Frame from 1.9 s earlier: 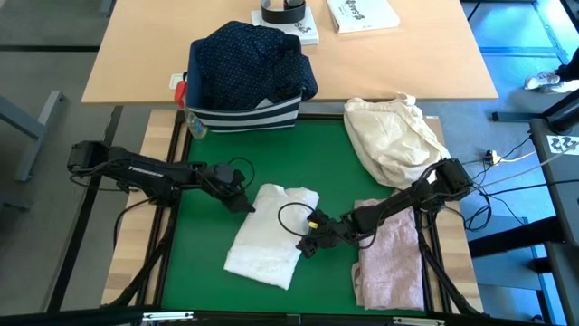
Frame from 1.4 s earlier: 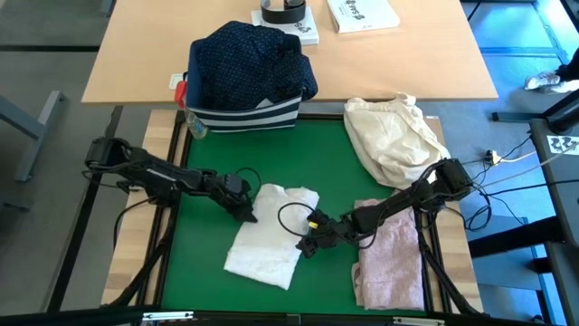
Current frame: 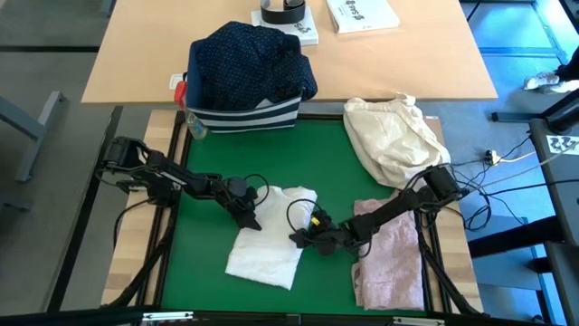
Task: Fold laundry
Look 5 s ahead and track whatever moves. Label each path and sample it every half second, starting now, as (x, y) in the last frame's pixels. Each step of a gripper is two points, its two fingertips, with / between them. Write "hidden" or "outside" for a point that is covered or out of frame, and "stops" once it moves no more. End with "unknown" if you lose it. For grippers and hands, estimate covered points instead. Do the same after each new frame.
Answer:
white folded cloth: (271, 236) (271, 234) (273, 231) (282, 233) (301, 232) (328, 244) (361, 251) (383, 249) (391, 250) stops
robot's left gripper: (256, 226)/(260, 231) (258, 223)/(261, 229) (262, 221)/(262, 224) (273, 231)/(273, 231) (291, 231)/(291, 231) (317, 239)/(317, 240) (348, 241)/(348, 242) (369, 257)/(369, 258) (373, 248)/(373, 249) (372, 242)/(372, 242) (371, 237)/(372, 244)
robot's right gripper: (290, 233)/(300, 232) (289, 231)/(295, 229) (294, 227)/(294, 227) (300, 228)/(300, 228) (319, 235)/(320, 234) (344, 248)/(344, 248) (384, 251)/(384, 251) (409, 273)/(410, 272) (417, 263)/(417, 262) (411, 255)/(412, 254) (417, 255)/(420, 253)

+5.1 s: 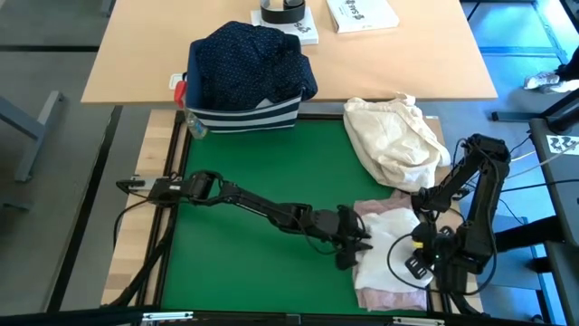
robot's left gripper: (371, 239)/(372, 248) (355, 240)/(356, 250) (348, 258)/(350, 268) (362, 261)/(363, 270) (360, 280)/(361, 288) (336, 243)/(338, 251) (316, 201)/(316, 210) (292, 193)/(293, 199) (300, 190)/(301, 196) stops
robot's right gripper: (415, 256)/(419, 252) (422, 276)/(427, 264) (412, 302)/(414, 287) (406, 299)/(409, 285) (407, 285)/(412, 271) (398, 271)/(404, 258) (377, 231)/(380, 219) (377, 228)/(377, 216) (385, 227)/(384, 221) (378, 197)/(378, 196) (377, 204)/(378, 198)

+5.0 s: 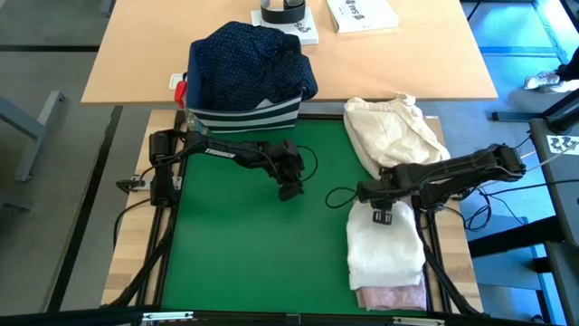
robot's left gripper: (303, 187)/(304, 193) (309, 199)/(309, 208) (329, 237)/(328, 250) (347, 277)/(348, 290) (366, 279)/(365, 290) (370, 273)/(370, 283) stops
robot's right gripper: (377, 204)/(378, 198) (367, 227)/(368, 213) (394, 286)/(392, 271) (414, 313)/(410, 297) (409, 306)/(406, 291) (398, 303)/(396, 287) (399, 279)/(400, 265) (396, 289)/(396, 274) (389, 282)/(390, 268) (391, 269)/(391, 268) (405, 292)/(405, 292)

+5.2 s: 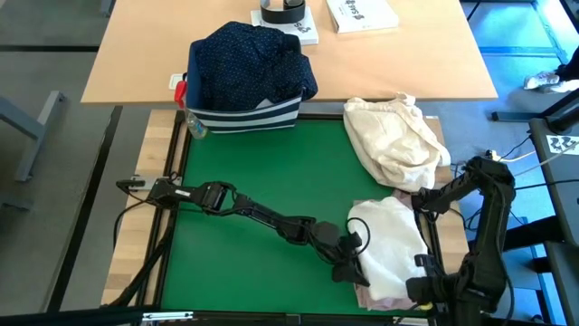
robot's right gripper: (411, 296)/(411, 296) (401, 294)/(400, 292) (394, 297)/(391, 279) (386, 284)/(386, 269) (390, 275)/(390, 274) (408, 284)/(407, 283) (402, 290)/(402, 284) (399, 295)/(397, 281) (396, 287)/(396, 281) (395, 289)/(394, 284) (401, 292)/(401, 291)

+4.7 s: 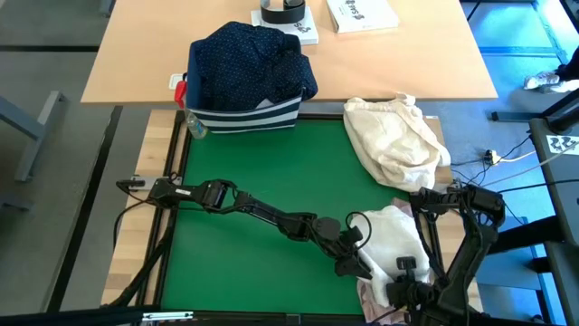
white folded cloth: (391, 254) (394, 261) (397, 270) (396, 270) (395, 271) (394, 271) (394, 272) (394, 272) (394, 263) stops
robot's left gripper: (370, 272)/(370, 279) (370, 272)/(370, 279) (369, 272)/(370, 279) (368, 269)/(368, 276) (317, 208)/(321, 222) (284, 196)/(286, 209) (279, 189)/(282, 201) (291, 207)/(294, 218) (297, 227)/(299, 238) (306, 230)/(308, 240) (308, 234)/(310, 245)
robot's right gripper: (395, 284)/(395, 283) (413, 300)/(413, 300) (414, 321)/(414, 321) (417, 324)/(415, 314) (371, 261)/(370, 252) (366, 229)/(366, 228) (372, 212)/(372, 212) (368, 263)/(368, 263) (374, 255)/(374, 255) (381, 279)/(381, 279) (374, 289)/(373, 289)

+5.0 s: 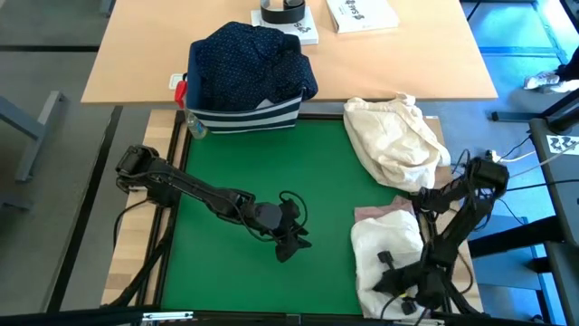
navy dotted garment: (254, 66) (254, 66) (254, 66) (254, 66) (254, 66) (254, 67) (255, 65) (256, 63) (248, 67) (206, 93) (203, 142)
robot's left gripper: (308, 234)/(310, 245) (303, 230)/(306, 241) (271, 164)/(274, 176) (255, 110)/(262, 120) (254, 74)/(263, 78) (231, 27)/(242, 31) (240, 36)/(245, 39) (240, 17)/(240, 18) outside outside (164, 105)/(163, 106)
robot's right gripper: (374, 289)/(373, 289) (377, 284)/(376, 284) (343, 190)/(343, 189) (337, 127)/(339, 126) (343, 96)/(353, 89) (338, 83)/(348, 77) (334, 84)/(344, 78) (335, 84)/(344, 78) (333, 85)/(341, 78) (333, 103)/(336, 95) (324, 143)/(321, 135)

